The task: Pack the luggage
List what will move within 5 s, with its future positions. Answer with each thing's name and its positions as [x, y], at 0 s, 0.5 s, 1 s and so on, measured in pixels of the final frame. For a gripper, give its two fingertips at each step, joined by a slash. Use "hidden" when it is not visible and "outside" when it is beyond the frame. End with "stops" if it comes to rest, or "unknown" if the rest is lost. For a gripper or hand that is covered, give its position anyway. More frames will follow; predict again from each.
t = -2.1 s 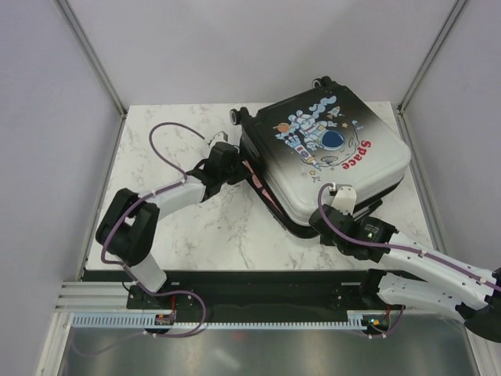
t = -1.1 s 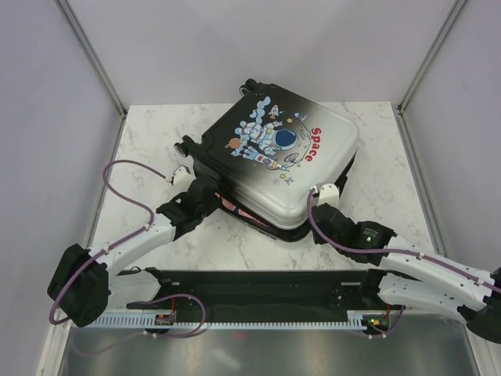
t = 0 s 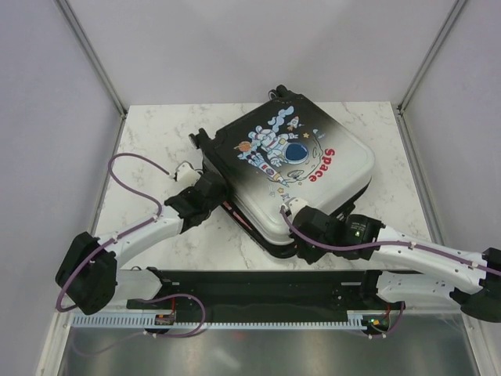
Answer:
space-themed suitcase: [285, 173] [291, 179] [294, 179] [294, 180] [293, 178] [288, 163] [289, 154] [299, 159] stops
robot's left gripper: [218, 194]/[218, 194] [217, 192]/[217, 192] [219, 193]/[219, 193] [224, 199]/[224, 199] [225, 198]/[225, 198] [228, 195]/[228, 195] [248, 197]/[248, 197] [264, 211]/[275, 211] [264, 186]/[287, 192] [187, 157]/[207, 148] [201, 162]/[220, 155]
robot's right gripper: [299, 254]/[299, 254] [289, 262]/[289, 262] [296, 254]/[296, 254] [311, 242]/[311, 242] [318, 239]/[335, 235] [329, 210]/[349, 211] [351, 189]/[369, 194] [372, 193]/[396, 201] [365, 177]/[393, 187] stops

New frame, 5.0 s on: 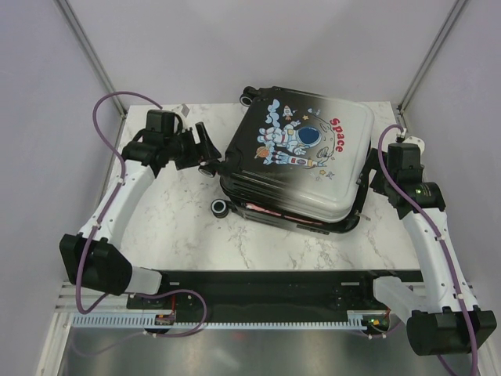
space-themed suitcase: [296, 161] [296, 161] [296, 161] [298, 161] [299, 161] [299, 161] [298, 162] [278, 162] [265, 161] stops
robot's left gripper: [200, 162]/[220, 155] [206, 163]/[224, 158] [209, 163]/[221, 158] [212, 161]/[223, 156] [216, 173]/[226, 167] [217, 174]/[227, 168] [214, 173]/[225, 168] [196, 176]/[208, 171] [172, 175]/[182, 169] [186, 180]/[194, 174] [185, 180]/[192, 175]
robot's right gripper: [362, 177]/[391, 187] [362, 179]/[390, 189] [361, 183]/[390, 193] [370, 183]/[399, 194] [384, 186]/[414, 200] [393, 185]/[422, 202] [373, 199]/[400, 212] [352, 193]/[380, 201] [327, 186]/[354, 191] [335, 183]/[360, 186] [333, 193]/[356, 199]

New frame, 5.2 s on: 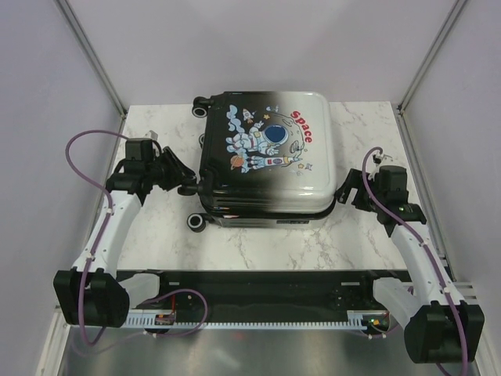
space-themed suitcase: [266, 160] [271, 157] [265, 152] [259, 149] stops
robot's left gripper: [187, 179]/[194, 173] [193, 173]/[199, 168] [192, 167]/[197, 162] [179, 151]/[183, 147] stops
robot's right gripper: [336, 193]/[359, 200] [345, 198]/[368, 206] [334, 206]/[355, 213] [319, 202]/[342, 205] [318, 197]/[339, 187] [317, 206]/[336, 188] [315, 217]/[332, 201] [310, 212]/[323, 199] [319, 199]/[324, 193] [324, 203]/[324, 203] [311, 212]/[331, 197]

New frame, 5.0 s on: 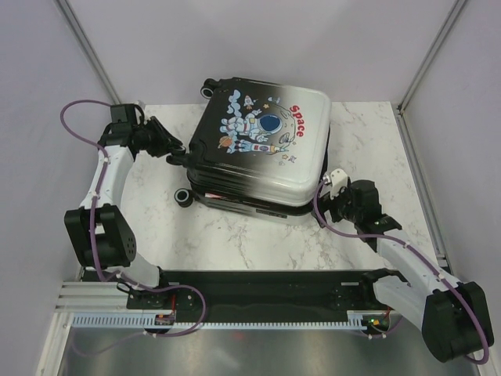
space-themed suitcase: [257, 147] [256, 146] [255, 146] [256, 146] [261, 151] [263, 159] [264, 164] stops
robot's left gripper: [178, 147]/[182, 143] [176, 137]/[180, 134] [175, 130]/[178, 127] [175, 129]/[179, 126] [180, 134]/[183, 131] [179, 137]/[182, 134] [174, 138]/[179, 133] [154, 147]/[169, 135] [164, 191]/[178, 179] [171, 193]/[187, 183] [180, 186]/[185, 183]
robot's right gripper: [311, 212]/[331, 197] [303, 212]/[321, 196] [301, 209]/[311, 197] [309, 198]/[309, 198] [314, 209]/[314, 209] [311, 222]/[311, 222] [307, 229]/[307, 229] stops

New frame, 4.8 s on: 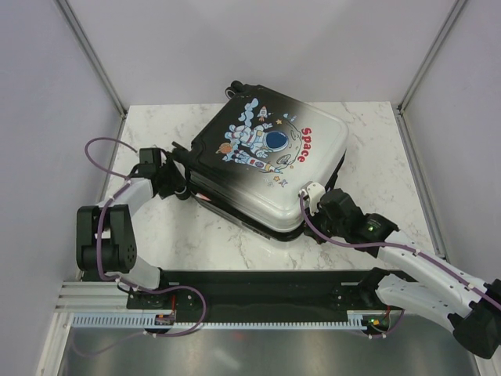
space-themed suitcase: [264, 164] [267, 164] [269, 170] [269, 176] [269, 180] [270, 179] [271, 178] [271, 178] [271, 178] [269, 179] [266, 179]
robot's left gripper: [176, 191]/[187, 184] [180, 180]/[183, 176] [182, 180]/[184, 177] [178, 177]/[180, 175] [176, 183]/[183, 173] [164, 165]/[172, 153] [177, 153]/[189, 136] [184, 151]/[195, 139] [183, 150]/[192, 141] [177, 154]/[185, 145] [171, 167]/[178, 156]
robot's right gripper: [306, 230]/[306, 230] [304, 233]/[304, 233] [299, 246]/[299, 246] [286, 255]/[286, 255] [291, 256]/[291, 256] [298, 252]/[298, 252] [299, 252]/[299, 252] [298, 252]/[298, 252] [298, 252]/[298, 252] [312, 236]/[312, 236] [315, 232]/[315, 232]

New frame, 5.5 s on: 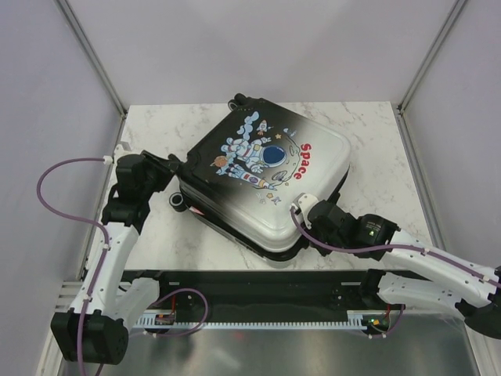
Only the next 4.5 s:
space-themed suitcase: [262, 179] [259, 185] [256, 191] [256, 195] [256, 196] [256, 195] [256, 193] [260, 184] [276, 168] [294, 157]
robot's left gripper: [173, 170]/[178, 162] [171, 169]/[174, 164] [173, 170]/[175, 167] [176, 174]/[177, 173] [162, 187]/[172, 170] [175, 224]/[185, 212] [184, 227]/[193, 216] [202, 215]/[202, 215] [216, 191]/[216, 191] [228, 174]/[228, 174]
robot's right gripper: [312, 242]/[312, 242] [299, 256]/[299, 256] [283, 264]/[283, 264] [267, 274]/[267, 274] [266, 272]/[266, 272] [267, 271]/[267, 271] [269, 270]/[269, 270] [279, 257]/[279, 257] [286, 243]/[286, 243] [282, 237]/[282, 237]

